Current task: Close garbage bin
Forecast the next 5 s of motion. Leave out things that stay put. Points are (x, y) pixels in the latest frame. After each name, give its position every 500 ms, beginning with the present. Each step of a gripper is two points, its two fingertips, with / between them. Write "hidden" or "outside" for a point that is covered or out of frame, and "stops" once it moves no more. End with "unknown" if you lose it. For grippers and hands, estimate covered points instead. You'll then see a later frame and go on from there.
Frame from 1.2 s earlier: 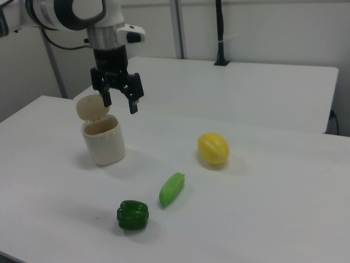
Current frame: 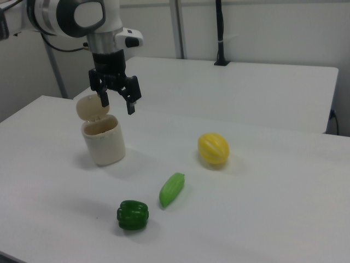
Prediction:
cream bin lid: (92, 107) (92, 107) (92, 107) (92, 107) (92, 107) (94, 110) (97, 118) (100, 125) stops
gripper: (133, 113)/(109, 107) (117, 115)/(107, 112) (101, 98)/(101, 98) (95, 79)/(95, 79) (92, 91)/(92, 91) (91, 104)/(91, 104) (100, 118)/(100, 118) (102, 129)/(102, 129) (103, 128)/(102, 128) (115, 115)/(114, 115) (128, 122)/(115, 119)

